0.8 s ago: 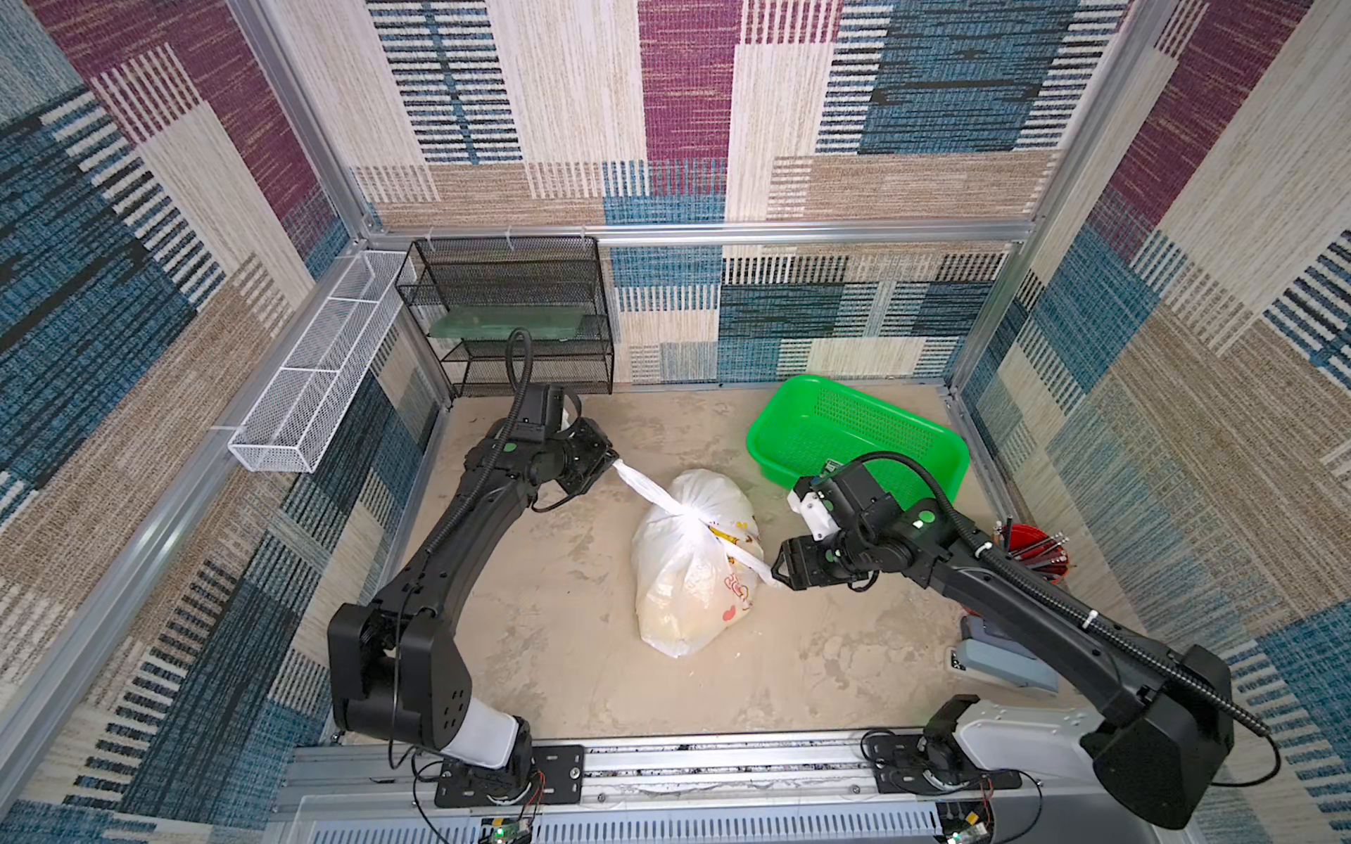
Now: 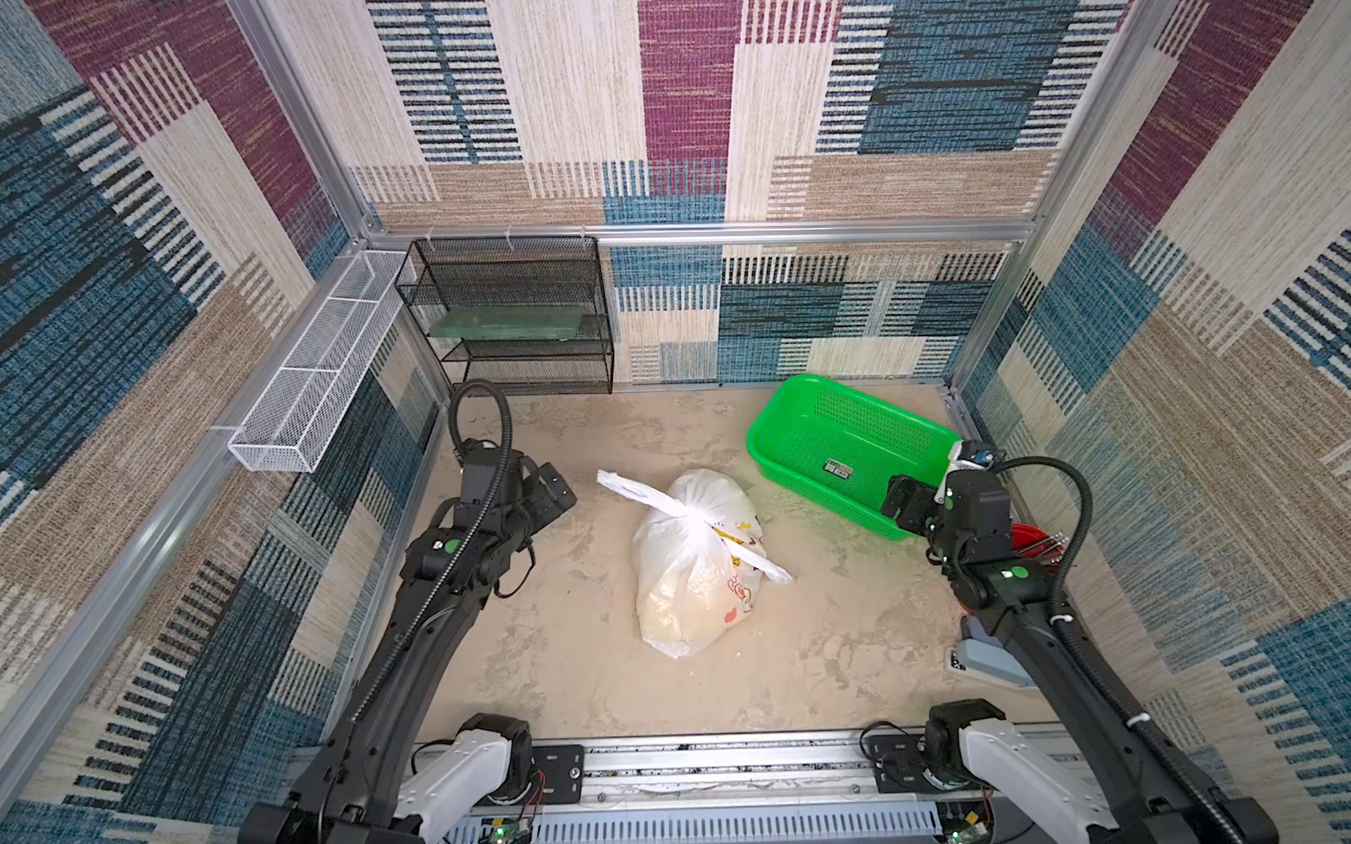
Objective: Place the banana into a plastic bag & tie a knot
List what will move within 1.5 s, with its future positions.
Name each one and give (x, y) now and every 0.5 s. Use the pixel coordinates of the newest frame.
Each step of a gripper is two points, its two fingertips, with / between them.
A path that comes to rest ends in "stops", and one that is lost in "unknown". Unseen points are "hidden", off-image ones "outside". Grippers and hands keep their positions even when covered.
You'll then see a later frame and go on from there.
robot's left gripper: (514, 516)/(562, 480) (479, 548)/(538, 533) (493, 526)/(544, 516) (509, 508)/(559, 504)
robot's right gripper: (891, 480)/(944, 499) (880, 485)/(934, 493) (870, 479)/(921, 483) (874, 483)/(925, 487)

